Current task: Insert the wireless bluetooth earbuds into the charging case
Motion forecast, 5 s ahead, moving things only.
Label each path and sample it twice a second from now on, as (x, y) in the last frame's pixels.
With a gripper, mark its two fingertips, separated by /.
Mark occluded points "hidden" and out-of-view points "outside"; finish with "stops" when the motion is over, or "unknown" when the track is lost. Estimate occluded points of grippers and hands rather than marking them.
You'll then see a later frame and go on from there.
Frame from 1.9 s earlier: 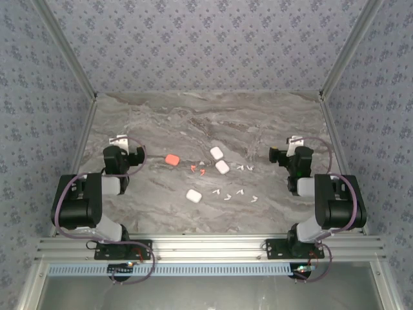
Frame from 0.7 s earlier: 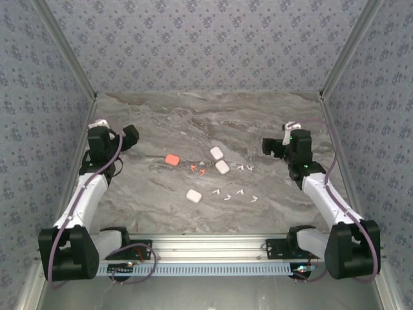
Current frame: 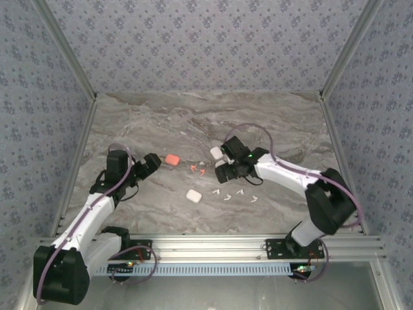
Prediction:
robot's left gripper: (143, 172)/(158, 160) (140, 173)/(155, 161) (138, 175)/(154, 163) (137, 174)/(153, 162) (146, 169)/(159, 159) (186, 156)/(194, 154) (207, 158)/(214, 159) (214, 163)/(219, 163) (216, 163)/(218, 164) (205, 156)/(206, 158) (202, 155)/(204, 158)
robot's right gripper: (222, 175)/(241, 167) (215, 170)/(228, 164) (215, 171)/(226, 166) (217, 173)/(227, 168) (223, 173)/(231, 168) (222, 165)/(229, 157) (218, 167)/(224, 158) (217, 167)/(223, 157) (214, 171)/(224, 154) (226, 168)/(241, 151) (217, 159)/(228, 145)

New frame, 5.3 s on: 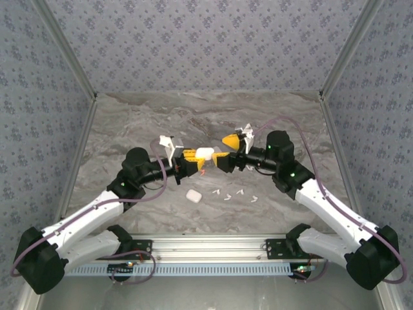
robot's left gripper: (202, 156)/(204, 159) (202, 156)/(203, 159) (202, 158)/(203, 161) (202, 163)/(203, 166) (202, 163)/(204, 166) (202, 164)/(203, 167) (201, 164)/(202, 167) stops
robot's right gripper: (213, 155)/(223, 141) (211, 148)/(221, 136) (225, 142)/(236, 131) (250, 158)/(261, 162) (245, 167)/(256, 171) (244, 168)/(254, 171) (242, 164)/(252, 167) (240, 160)/(250, 162) (241, 159)/(252, 161) (247, 161)/(255, 163) (247, 163)/(253, 164)

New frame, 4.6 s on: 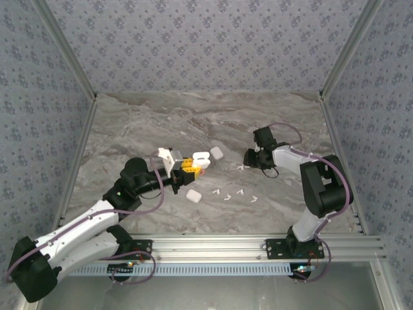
white earbud: (248, 167) hidden hidden hidden hidden hidden hidden hidden (211, 162) hidden hidden
robot's left gripper: (198, 165)/(200, 168) (198, 165)/(200, 168) (198, 165)/(200, 168) (198, 165)/(199, 168) (198, 165)/(199, 168) (199, 165)/(201, 168) (204, 167)/(206, 170) stops
robot's right gripper: (247, 161)/(255, 163) (247, 163)/(253, 164) (247, 163)/(252, 164) (247, 163)/(252, 164) (248, 164)/(252, 164) (245, 150)/(248, 149) (230, 150)/(233, 146) (219, 157)/(221, 153) (218, 158)/(220, 154) (215, 158)/(217, 154) (212, 164)/(214, 157)

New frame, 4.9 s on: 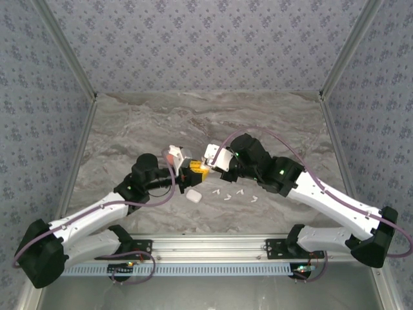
white charging case: (206, 163) (208, 162) (208, 160) (207, 156) stops
robot's left gripper: (207, 168)/(208, 170) (207, 166)/(208, 169) (205, 164)/(206, 168) (204, 160)/(206, 163) stops
robot's right gripper: (213, 163)/(214, 158) (212, 157)/(219, 143) (235, 151)/(246, 146) (230, 143)/(240, 138) (213, 145)/(222, 140) (213, 150)/(221, 146) (214, 150)/(220, 147) (214, 152)/(217, 150) (213, 152)/(216, 151) stops

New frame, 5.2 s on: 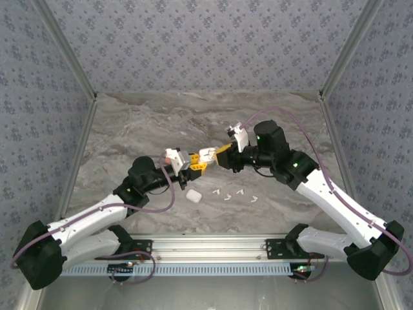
white charging case: (208, 156) (208, 156) (208, 155) (208, 155) (208, 155) (209, 155) (209, 155) (209, 155) (205, 155) (199, 154) (198, 154)
white earbud: (212, 154) (212, 153) (212, 152) (212, 153) (213, 152) (214, 152) (215, 153) (214, 154) (209, 156) (202, 156) (201, 156)
robot's left gripper: (205, 160)/(206, 163) (205, 160)/(207, 163) (206, 159)/(208, 163) (206, 159)/(208, 163) (206, 159)/(208, 163) (206, 159)/(208, 163) (206, 159)/(208, 162) (206, 159)/(208, 163) (205, 158)/(207, 161) (196, 159)/(198, 162) (196, 160)/(198, 163)
robot's right gripper: (214, 156)/(217, 153) (212, 157)/(216, 154) (211, 157)/(215, 154) (211, 155)/(214, 152) (213, 154)/(216, 151) (215, 153)/(218, 151) (216, 155)/(219, 152) (215, 160)/(219, 155) (228, 148)/(239, 140) (243, 162)/(254, 164) (240, 168)/(249, 170)

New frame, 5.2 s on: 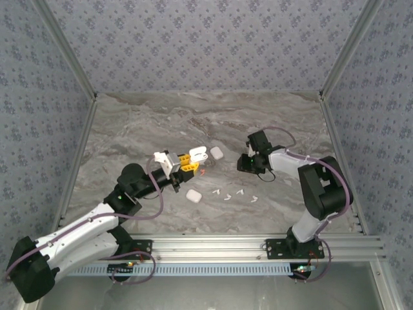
white charging case: (198, 154) (201, 156) (203, 157) (205, 159) (206, 161) (205, 163) (204, 163) (205, 163) (208, 162) (210, 161) (213, 164)
white earbud: (201, 156) (204, 157) (206, 159) (208, 161) hidden hidden hidden hidden hidden (211, 163) hidden
white earbud: hidden hidden hidden (230, 152) hidden hidden hidden hidden (205, 164) (206, 162) hidden
robot's left gripper: (196, 160)/(198, 163) (196, 160)/(198, 163) (198, 160)/(200, 163) (203, 163)/(205, 166) (205, 166)/(207, 169) (205, 166)/(207, 170) (205, 166)/(207, 170) (206, 167)/(207, 171) (206, 167)/(208, 171) (208, 164)/(210, 167) (210, 165)/(211, 169)
robot's right gripper: (240, 167)/(246, 168) (240, 167)/(244, 168) (240, 152)/(244, 151) (229, 153)/(233, 149) (213, 159)/(215, 154) (208, 160)/(210, 155) (205, 162)/(207, 156) (205, 167)/(208, 157) (220, 155)/(234, 135) (209, 166)/(216, 155) (213, 171)/(219, 157)

